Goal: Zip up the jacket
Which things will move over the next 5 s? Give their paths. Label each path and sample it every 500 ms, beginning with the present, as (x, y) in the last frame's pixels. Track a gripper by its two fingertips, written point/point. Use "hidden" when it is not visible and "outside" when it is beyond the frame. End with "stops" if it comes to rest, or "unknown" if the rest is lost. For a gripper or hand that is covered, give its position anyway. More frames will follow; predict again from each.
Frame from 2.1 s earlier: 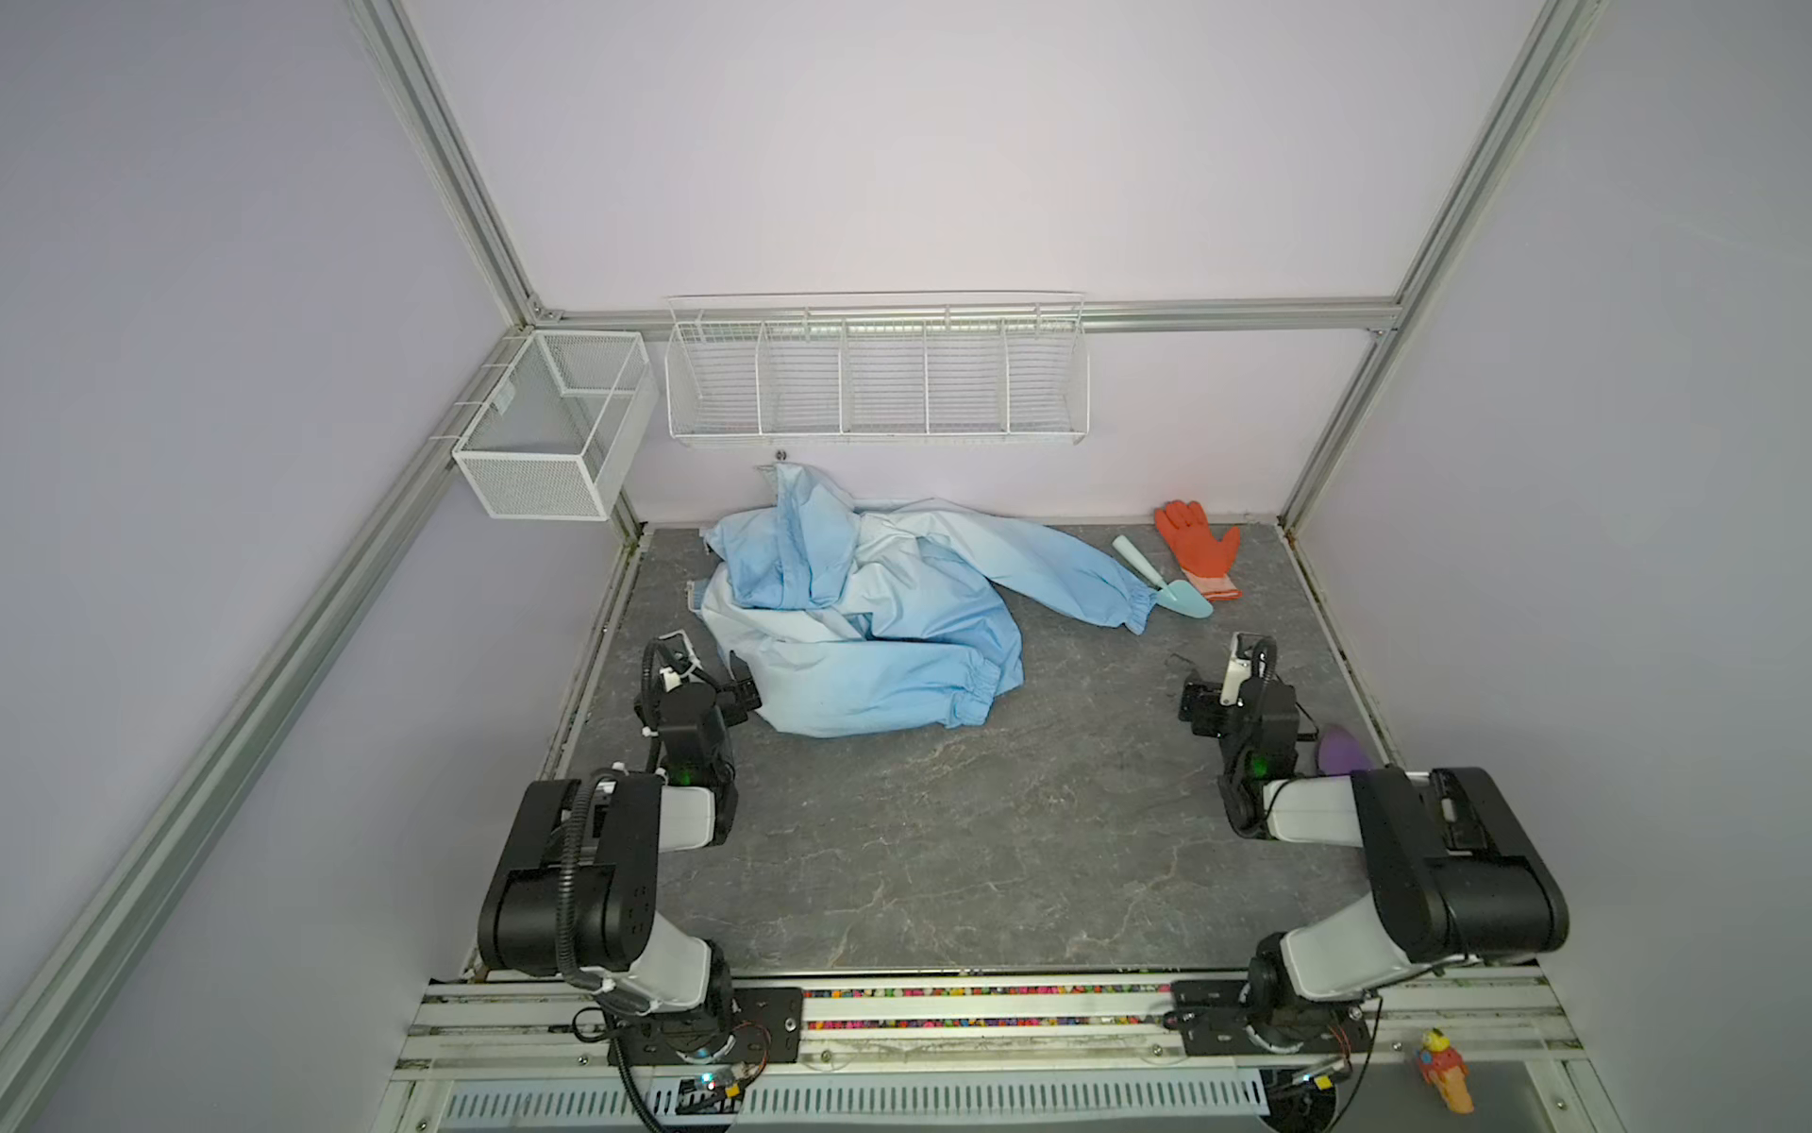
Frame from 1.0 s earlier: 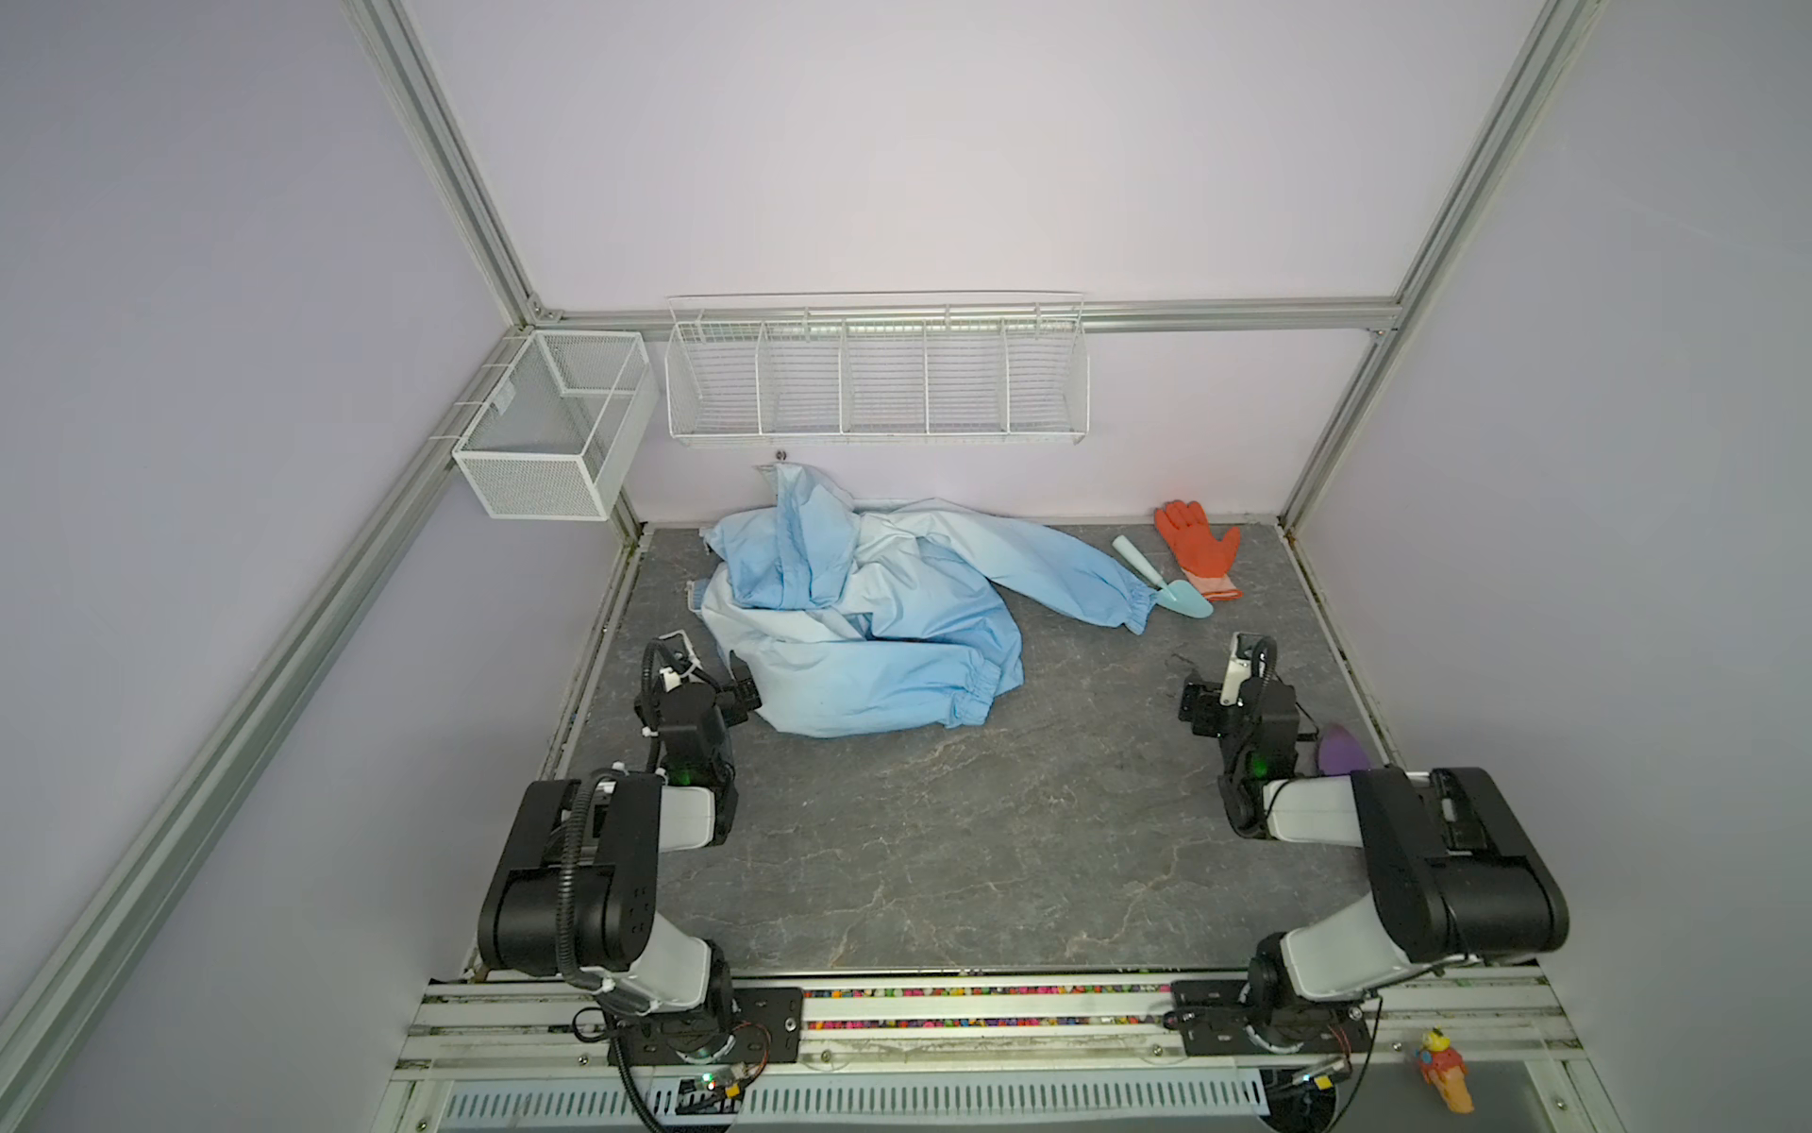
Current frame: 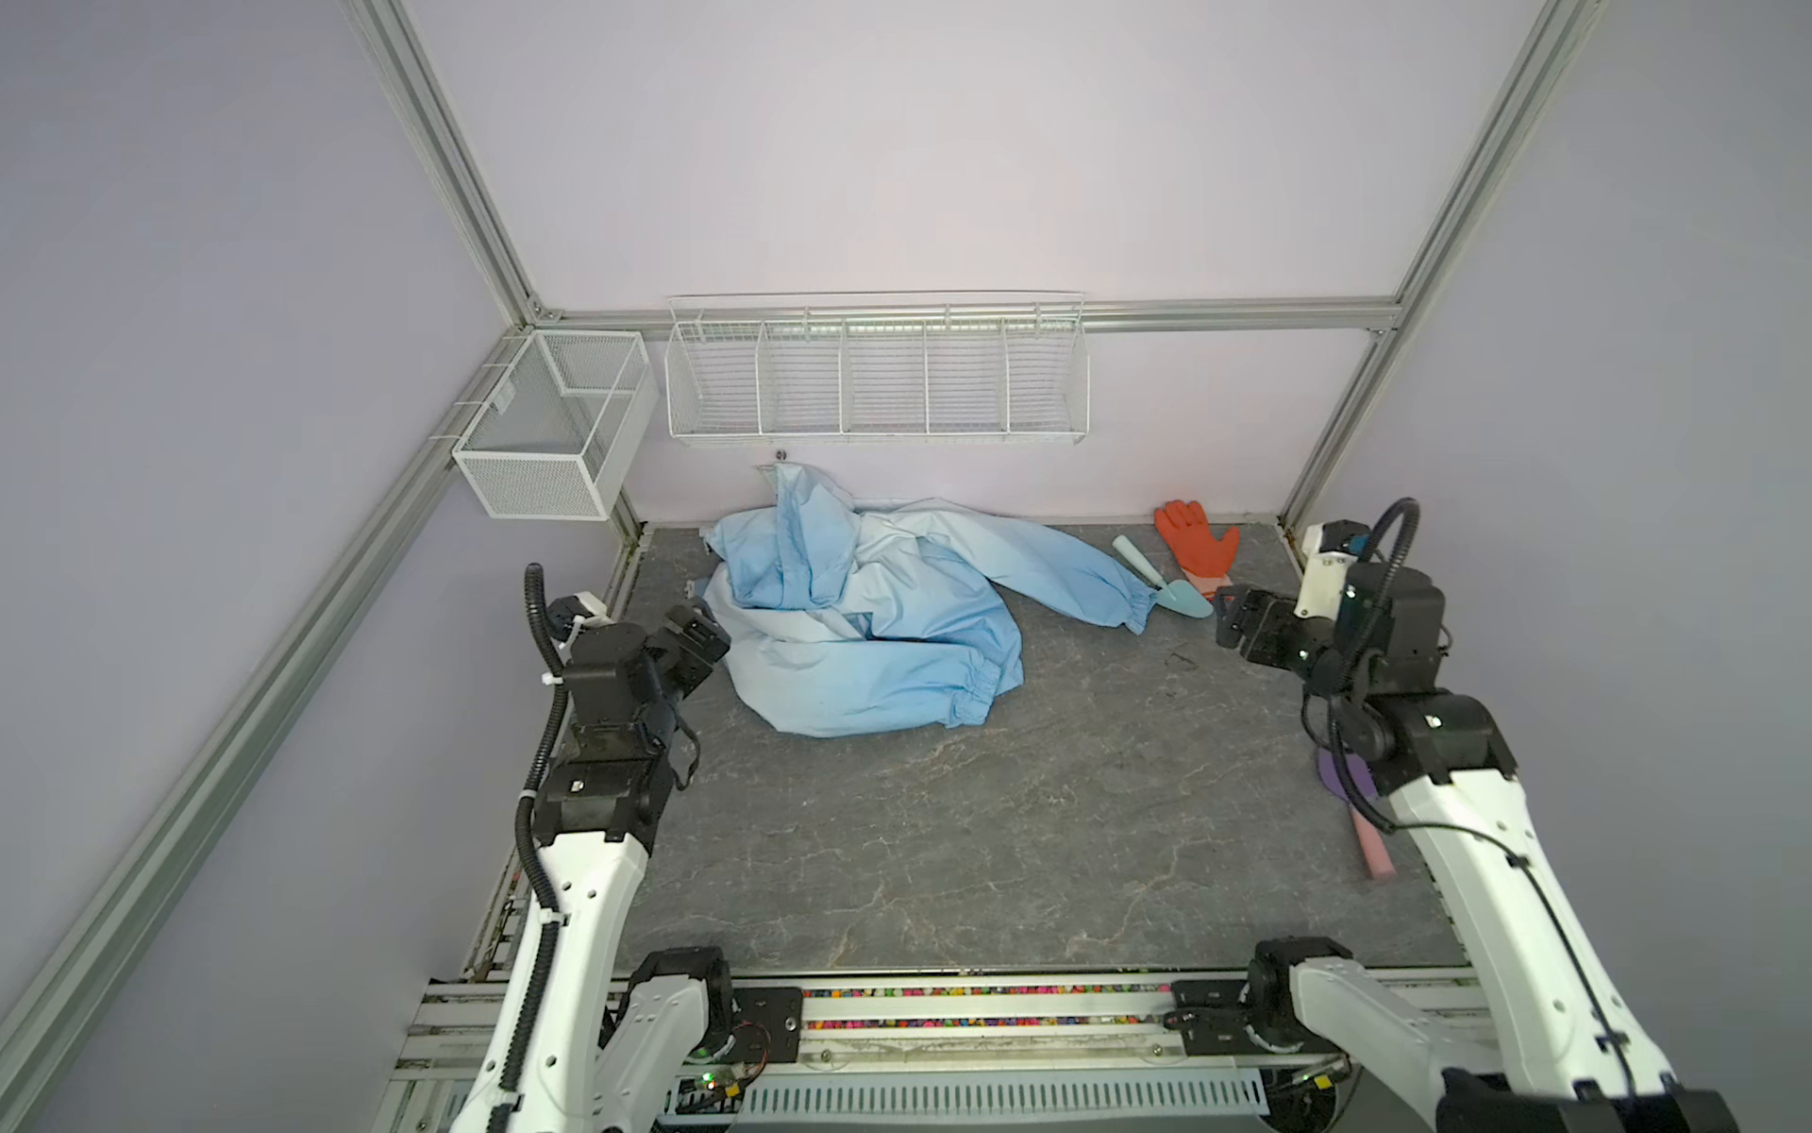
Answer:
light blue and white jacket: (883, 615) (883, 615) (894, 606) (928, 598) (960, 628) (1026, 653) (1044, 668) (1048, 671) (1034, 674) (976, 685) (946, 708)
teal trowel: (1167, 581) (1167, 581) (1167, 581) hidden hidden (1198, 578) hidden (1203, 581) (1203, 581) hidden (1203, 581)
robot's left gripper: (645, 660)/(700, 605) (719, 728)/(739, 668) (775, 650)/(776, 648) (901, 493)/(902, 492) (903, 502)/(934, 483) (830, 593)/(863, 571) (825, 653)/(849, 628) (854, 671)/(872, 645) (871, 597)/(872, 596) (818, 488)/(820, 487) (784, 601)/(812, 584)
robot's right gripper: (1220, 592)/(1287, 608) (1174, 590)/(1220, 618) (1051, 605)/(1105, 616) (916, 591)/(980, 566) (980, 553)/(985, 553) (1142, 659)/(1182, 682) (1065, 611)/(1132, 621) (979, 649)/(1039, 641) (1004, 639)/(1013, 637) (1020, 603)/(1022, 603) (995, 695)/(1044, 692)

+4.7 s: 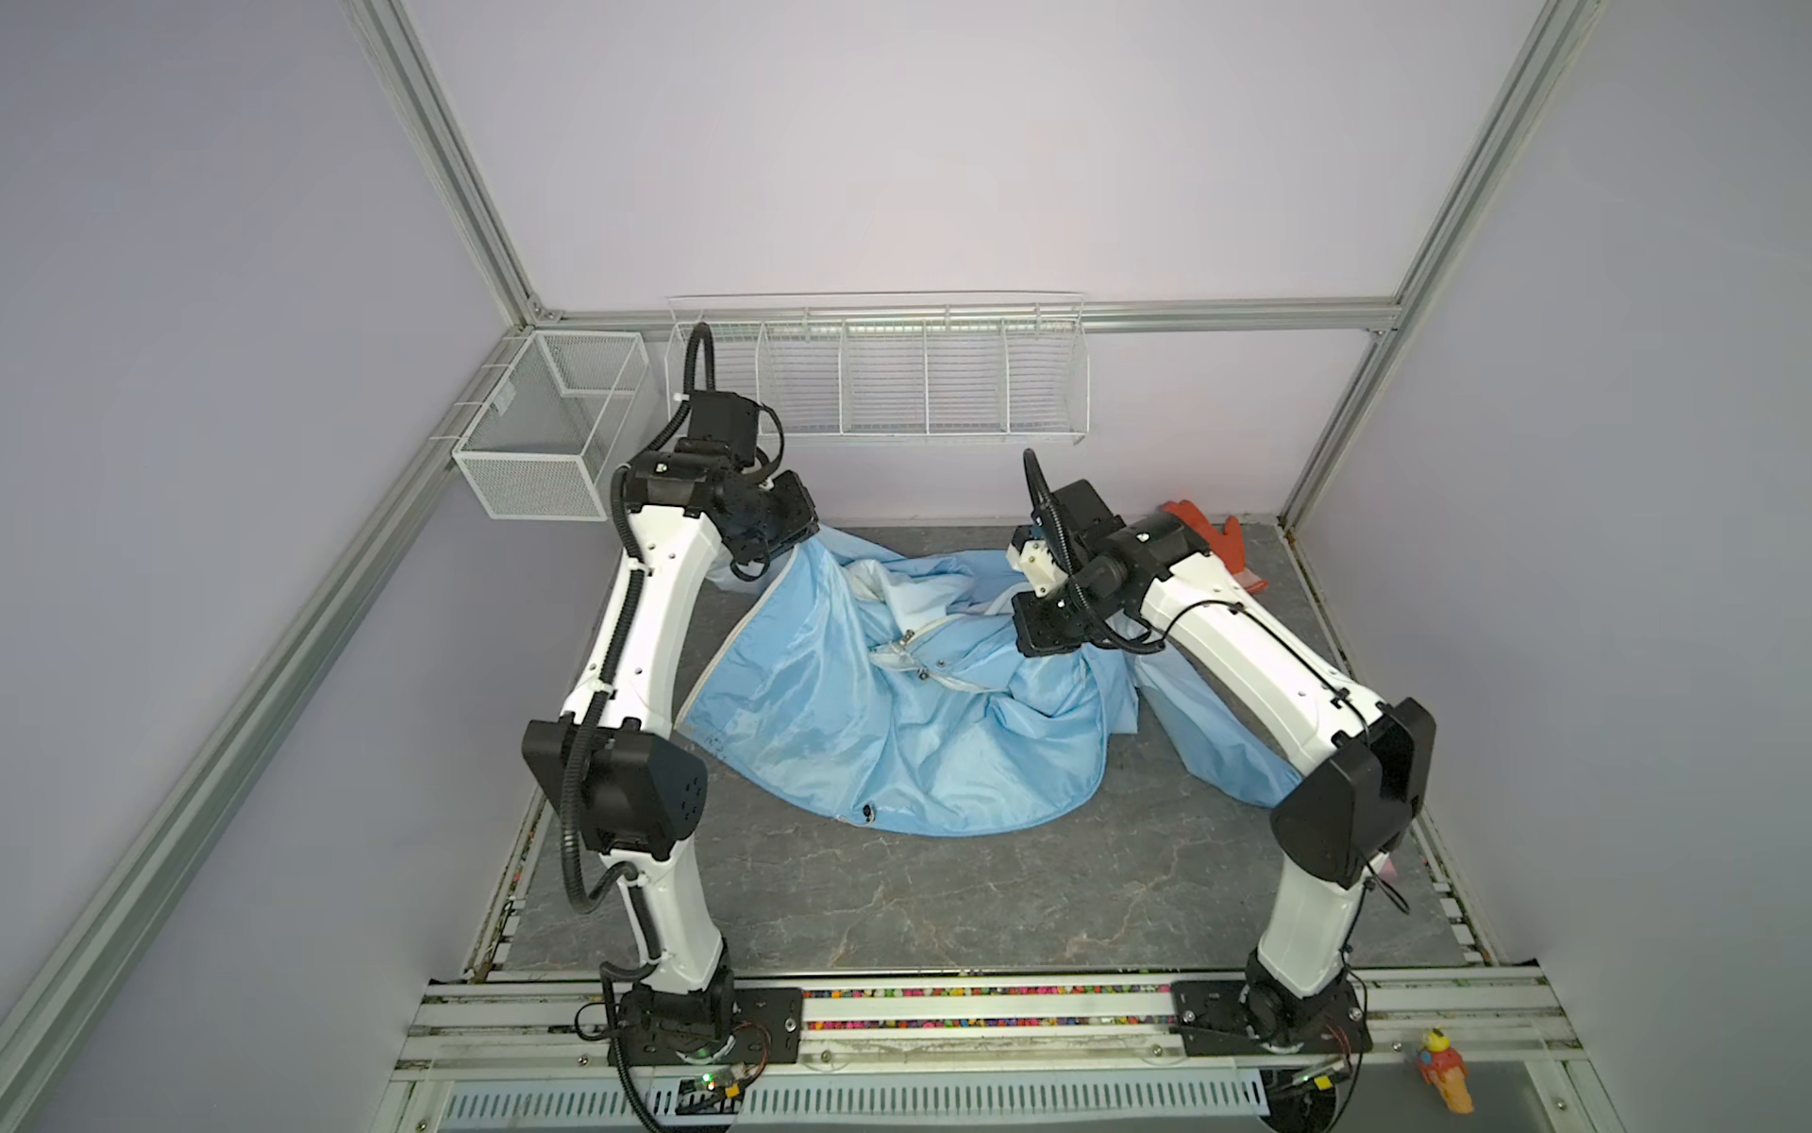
light blue and white jacket: (951, 694) (943, 717) (932, 717) (924, 716) (931, 702) (931, 680) (945, 674) (948, 674) (948, 674) (951, 671) (965, 655)
robot's left gripper: (805, 536)/(820, 527) (767, 629)/(799, 609) (752, 662)/(785, 638) (873, 658)/(889, 646) (913, 632)/(915, 630) (908, 582)/(912, 578) (877, 591)/(897, 572) (849, 675)/(856, 667) (882, 706)/(887, 701) (886, 742)/(888, 739) (853, 726)/(855, 725)
robot's right gripper: (1019, 646)/(1022, 646) (959, 676)/(1013, 684) (925, 689)/(948, 700) (980, 740)/(983, 741) (1057, 842)/(1060, 842) (1088, 868)/(1097, 869) (1032, 695)/(1092, 688) (909, 653)/(962, 625) (903, 640)/(945, 617) (922, 633)/(925, 632) (1079, 480)/(1081, 481)

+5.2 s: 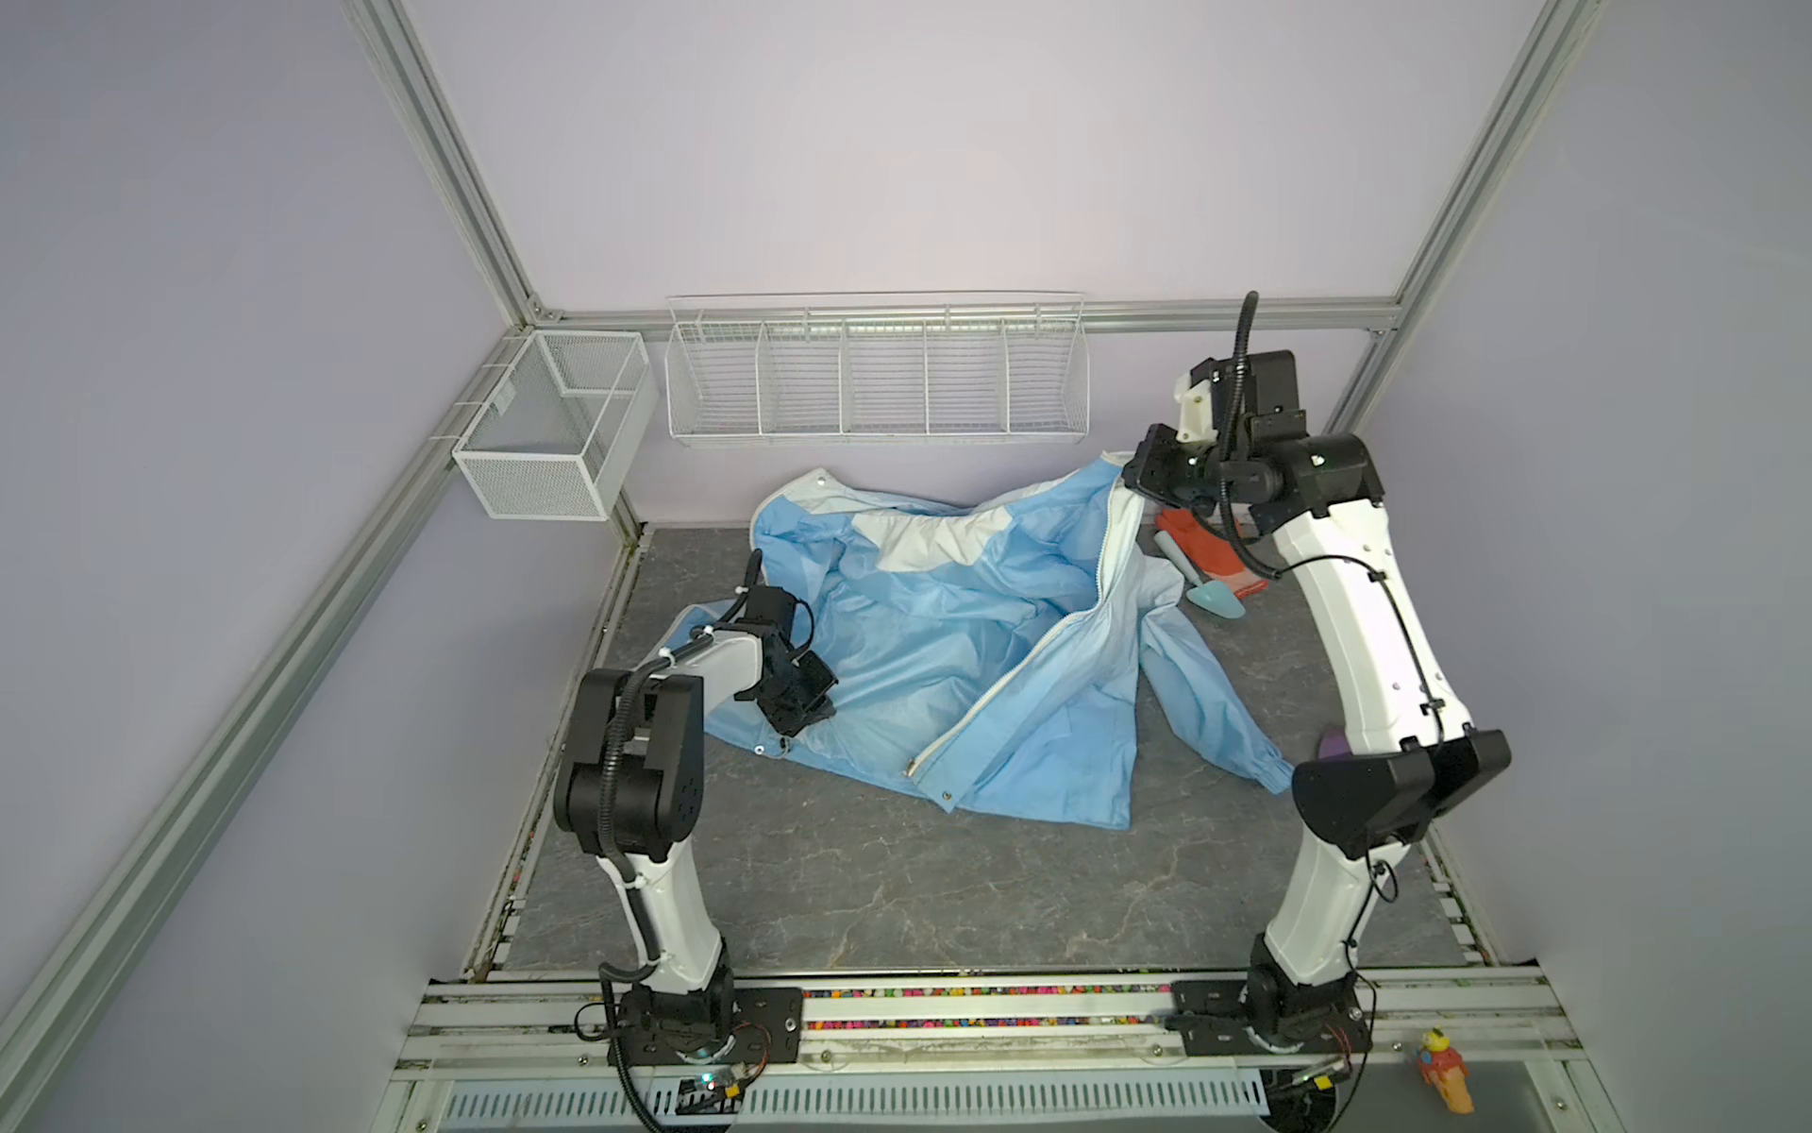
light blue and white jacket: (971, 649) (969, 666) (968, 671) (968, 671) (968, 671) (966, 671) (961, 684) (965, 693) (972, 693) stops
robot's left gripper: (831, 716)/(833, 715) (810, 711)/(816, 706) (925, 682)/(955, 673) (936, 704)/(965, 700) (959, 711)/(995, 707) (975, 716)/(977, 716) (918, 775)/(920, 775) (896, 775)/(898, 775) (900, 726)/(902, 725) (889, 758)/(891, 758) (874, 786)/(876, 785)
robot's right gripper: (1124, 470)/(1127, 472) (1096, 513)/(1100, 515) (1110, 546)/(1155, 582) (1102, 540)/(1144, 579) (1103, 543)/(1147, 581) (1102, 541)/(1142, 579) (1054, 550)/(1087, 584) (1061, 552)/(1063, 554) (1125, 486)/(1127, 488) (1134, 537)/(1162, 552) (1109, 576)/(1145, 610)

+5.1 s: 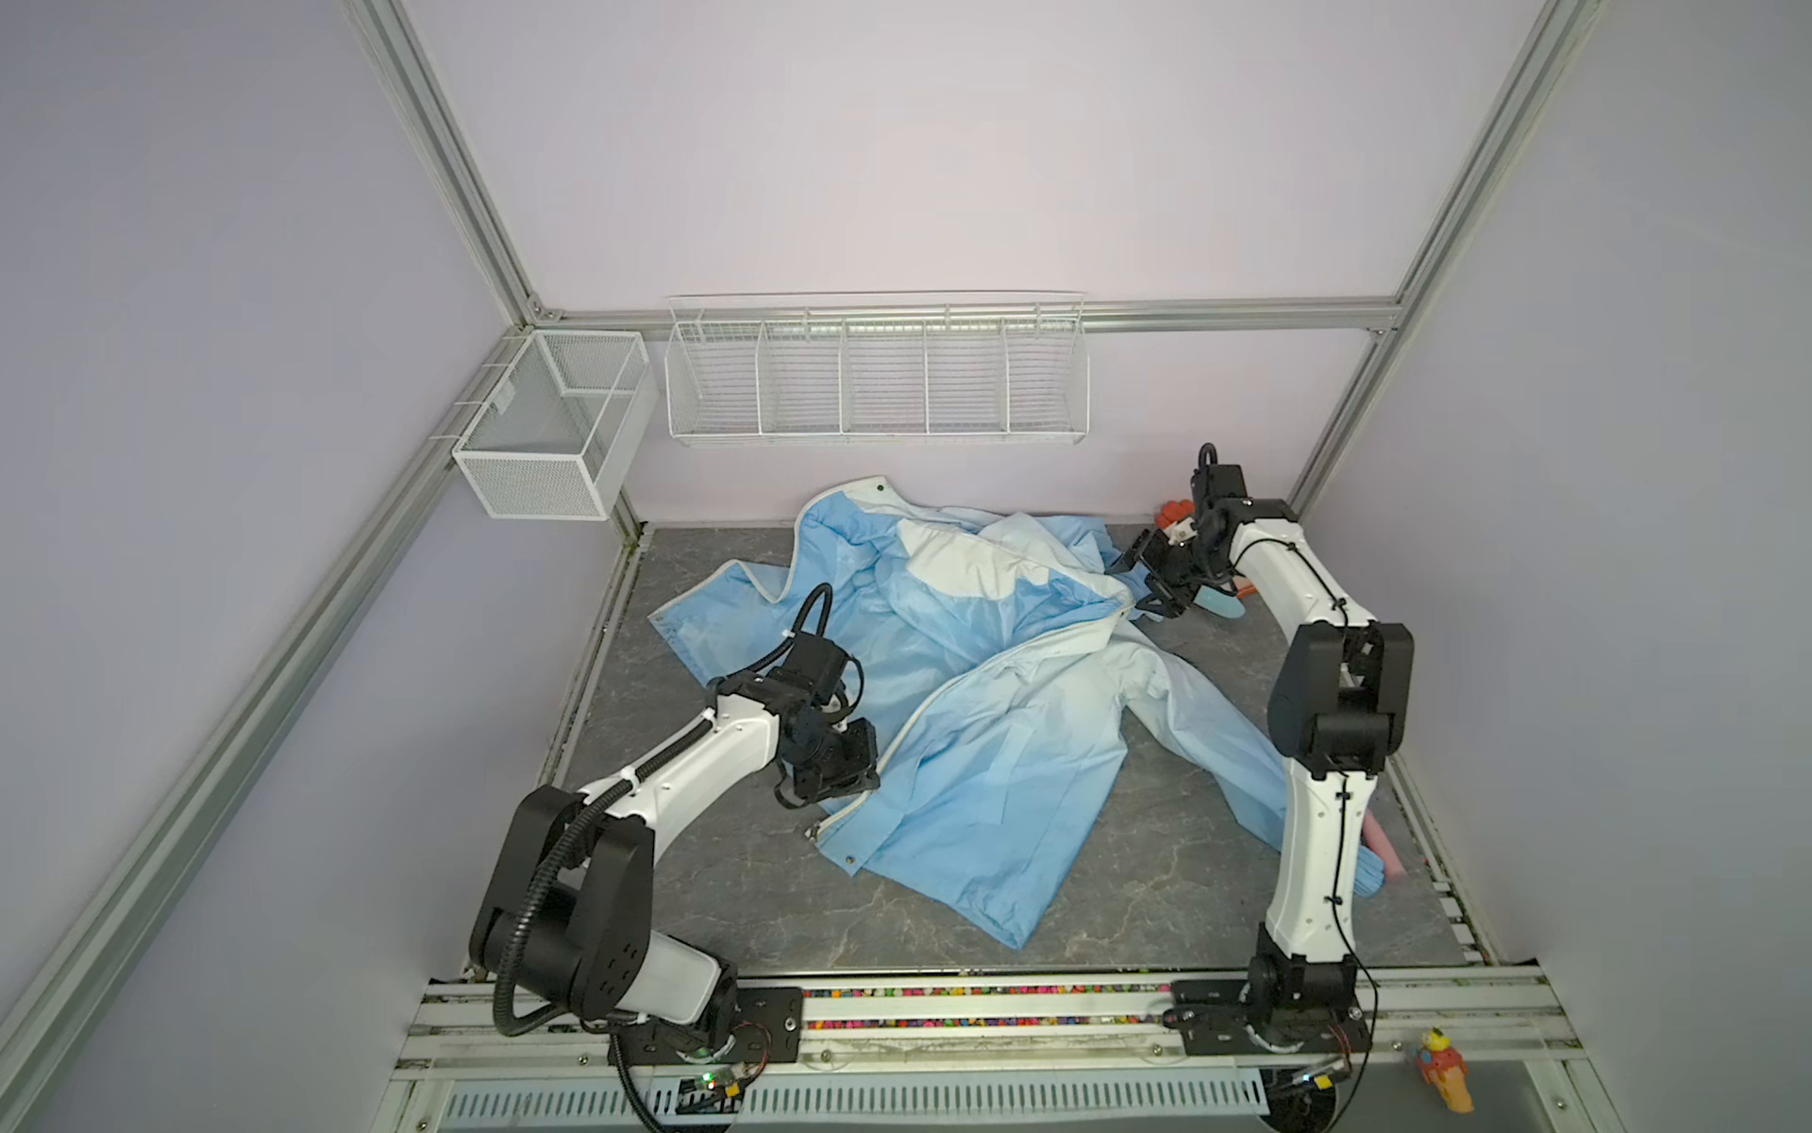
light blue and white jacket: (982, 702) (977, 708) (974, 711) (974, 711) (975, 709) (998, 702) (1031, 703) stops
robot's left gripper: (874, 785)/(876, 785) (852, 785)/(854, 784) (842, 789)/(844, 788) (843, 791)/(844, 790) (842, 791)/(844, 791) (864, 756)/(866, 755) (926, 756)/(928, 756) (859, 747)/(878, 738) (739, 693)/(764, 670) (721, 703)/(739, 676) (708, 677)/(722, 650)
robot's right gripper: (1107, 572)/(1137, 604) (1103, 552)/(1109, 562) (1103, 536)/(1117, 554) (1106, 616)/(1119, 642) (1096, 597)/(1097, 600) (1150, 510)/(1151, 513) (1199, 478)/(1201, 480) (1075, 536)/(1108, 565) (1110, 509)/(1154, 536) (994, 666)/(1043, 677) (1041, 719)/(1092, 733)

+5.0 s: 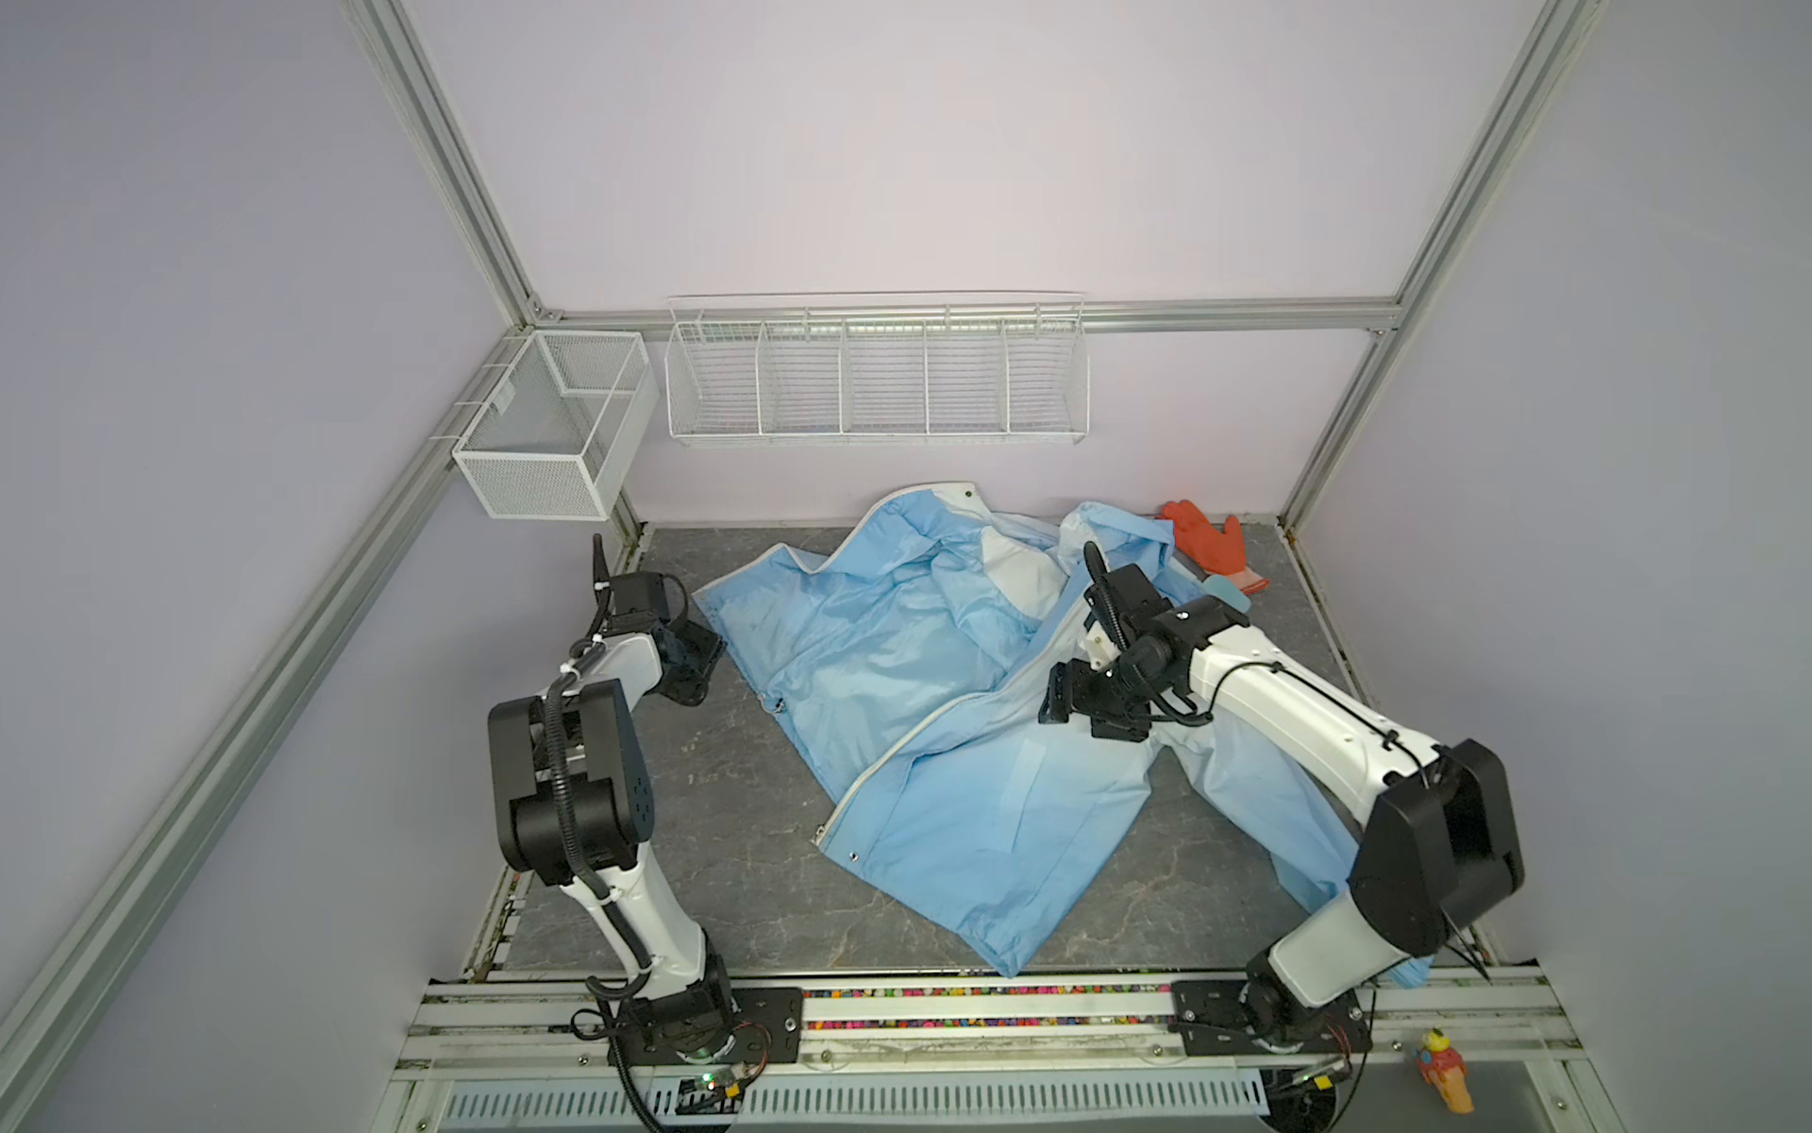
robot's left gripper: (708, 677)/(722, 650) (695, 674)/(708, 645) (688, 665)/(700, 636) (706, 649)/(712, 623) (807, 568)/(810, 542) (810, 584)/(812, 557) (818, 577)/(820, 554) (841, 560)/(841, 559) (964, 536)/(966, 533) (844, 567)/(848, 540) (825, 574)/(824, 547)
robot's right gripper: (1041, 719)/(1092, 733) (1072, 742)/(1120, 760) (1120, 693)/(1164, 716) (1129, 688)/(1173, 711) (1116, 674)/(1164, 696) (1118, 669)/(1167, 690) (1120, 670)/(1169, 692) (1114, 680)/(1162, 702) (1093, 685)/(1137, 707) (1096, 666)/(1144, 692) (1103, 663)/(1159, 687)

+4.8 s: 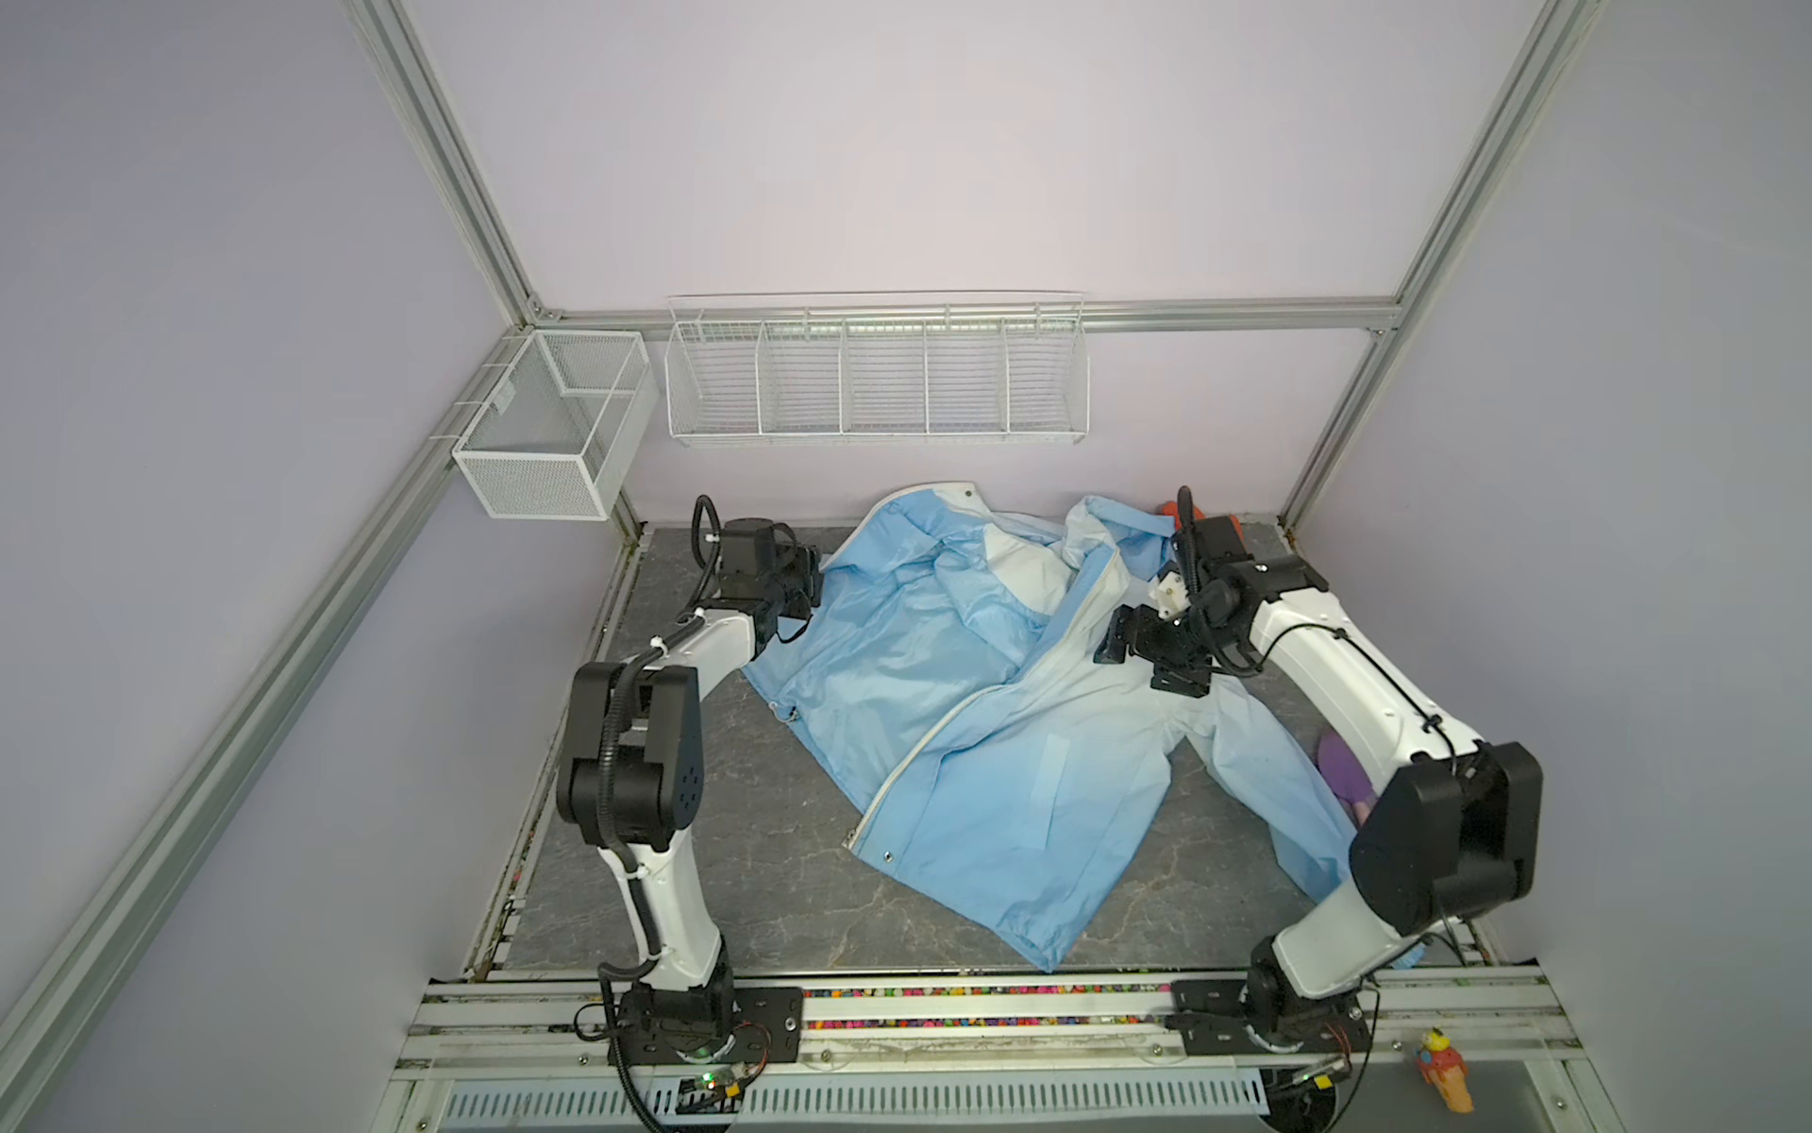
light blue and white jacket: (1042, 705) (1042, 705) (1042, 705) (1042, 705) (1051, 712) (1085, 748) stops
robot's left gripper: (823, 575)/(823, 548) (827, 567)/(823, 541) (832, 574)/(828, 547) (837, 553)/(836, 551) (929, 517)/(930, 515) (1052, 739)/(1058, 724) (1017, 713)/(1032, 683) (807, 694)/(830, 665) (797, 674)/(819, 654) (815, 634)/(837, 617) (840, 659)/(852, 649)
robot's right gripper: (1098, 659)/(1152, 683) (1105, 661)/(1161, 684) (1104, 655)/(1161, 679) (1104, 655)/(1160, 678) (1082, 665)/(1131, 687) (1107, 648)/(1152, 676) (1107, 613)/(1153, 645) (1056, 530)/(1095, 561) (1054, 553)/(1077, 571) stops

